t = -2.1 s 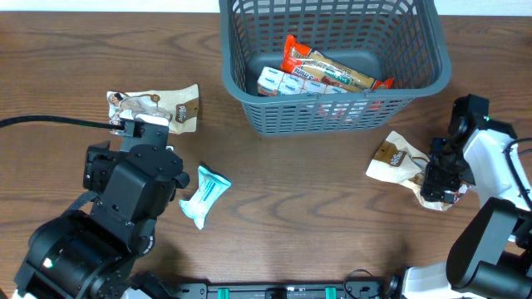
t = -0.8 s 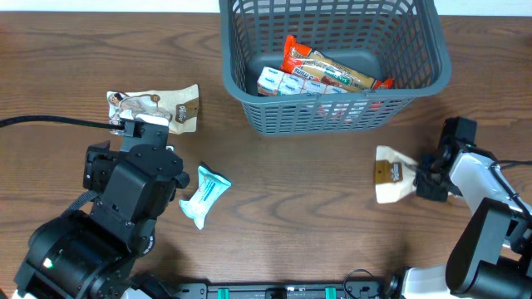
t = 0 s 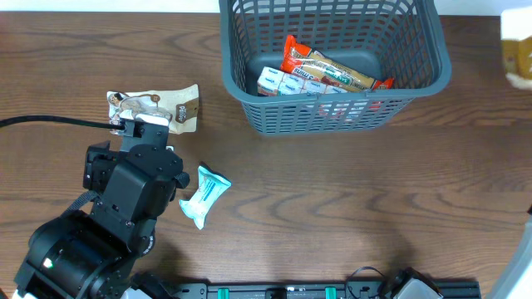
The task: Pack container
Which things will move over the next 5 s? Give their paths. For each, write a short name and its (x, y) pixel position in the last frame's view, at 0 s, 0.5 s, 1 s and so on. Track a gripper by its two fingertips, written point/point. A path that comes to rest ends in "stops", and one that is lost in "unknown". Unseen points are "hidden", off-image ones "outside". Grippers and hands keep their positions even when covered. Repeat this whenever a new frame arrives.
beige and brown snack pouch: (529, 48) (445, 23) (404, 39) (389, 44) (377, 46) (374, 52) (368, 59) (366, 64) stops
robot's left gripper: (118, 143)/(166, 153) (118, 143)/(166, 153) (118, 143)/(166, 153) (118, 143)/(166, 153) (118, 143)/(166, 153) (118, 143)/(166, 153) (118, 143)/(166, 153) (118, 143)/(166, 153) (118, 143)/(166, 153) (118, 143)/(166, 153) (130, 145)/(177, 156)
robot's right gripper: outside outside (388, 27)/(388, 27) (394, 35)/(395, 35) (376, 16)/(377, 16) (370, 46)/(372, 45) (356, 55)/(384, 51) (357, 12)/(399, 7) outside outside outside

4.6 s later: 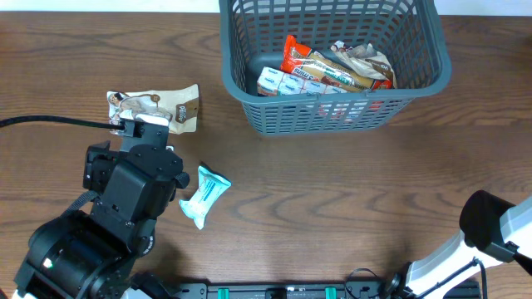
robot's left gripper: (118, 143)/(166, 153) (142, 146)/(187, 160) (108, 126)/(149, 106) (45, 181)/(83, 153) (86, 139)/(126, 136) (113, 148)/(146, 148) (113, 151)/(145, 155) (117, 162)/(146, 164) (117, 161)/(146, 163) (117, 162)/(146, 164) (120, 157)/(148, 161)

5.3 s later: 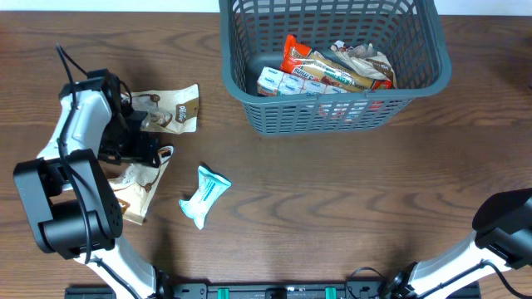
beige and brown snack pouch: (132, 184) (132, 184) (135, 184) (143, 143) (151, 103) (195, 73) (264, 49) (302, 49) (294, 71) (285, 76) (281, 76)
robot's left gripper: (125, 159)/(153, 164) (129, 171)/(157, 175) (143, 173)/(144, 173) (147, 162)/(148, 162) (137, 100)/(138, 101) outside (306, 3)/(307, 4) (307, 33)/(308, 34) (293, 37)/(316, 58) outside/(296, 17) (170, 48)/(228, 87)

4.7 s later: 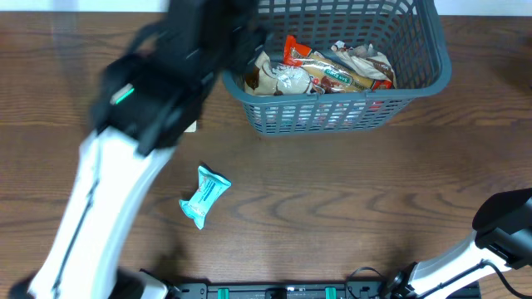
beige and brown snack pouch: (154, 110) (154, 110) (154, 110) (154, 110) (154, 110) (154, 110) (154, 110) (156, 110) (155, 115) (193, 71) (230, 27)
robot's left gripper: outside/(256, 25) (132, 38)/(200, 57) (98, 74)/(126, 30) (151, 114)/(169, 80) (140, 109)/(152, 73) (149, 125)/(159, 91) (152, 131)/(162, 98) (151, 136)/(162, 104) (156, 122)/(157, 121) (131, 82)/(132, 81) outside

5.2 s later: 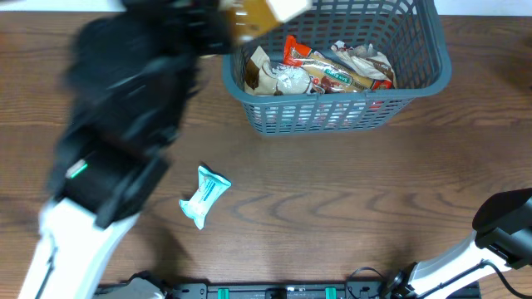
beige and brown snack pouch: (245, 10) (302, 24) (284, 48) (276, 59) (276, 65) stops
robot's left gripper: outside (292, 6)/(295, 7) (273, 54)/(275, 54) (258, 61)/(292, 67) outside (60, 50)/(147, 50) (159, 107)/(213, 127) (176, 151)/(209, 162) (173, 169)/(210, 182) (174, 173)/(215, 186) (184, 182)/(220, 192)

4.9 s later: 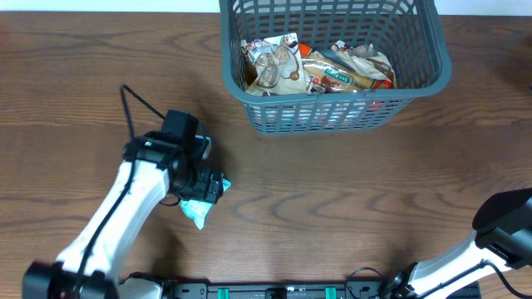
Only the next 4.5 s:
beige and brown snack pouch: (276, 65) (276, 65) (276, 65) (276, 65) (276, 65) (276, 65) (277, 65) (276, 61) (271, 56) (269, 56)
teal wipes packet: (205, 196) (201, 197) (197, 197) (195, 179) (176, 113) (231, 44) (309, 33) (316, 62) (304, 56) (300, 55)
grey plastic basket: (334, 58) (334, 58) (334, 58) (334, 58) (334, 58) (334, 58) (334, 57) (332, 55) (325, 53) (322, 53)
robot's left gripper: (182, 180)/(220, 191) (182, 184)/(218, 194) (192, 193)/(209, 197) (200, 188)/(202, 188) (158, 90)/(161, 90) outside/(216, 0) (329, 42)/(331, 43) (321, 57)/(322, 58) (305, 48)/(306, 49) (295, 39)/(297, 40)

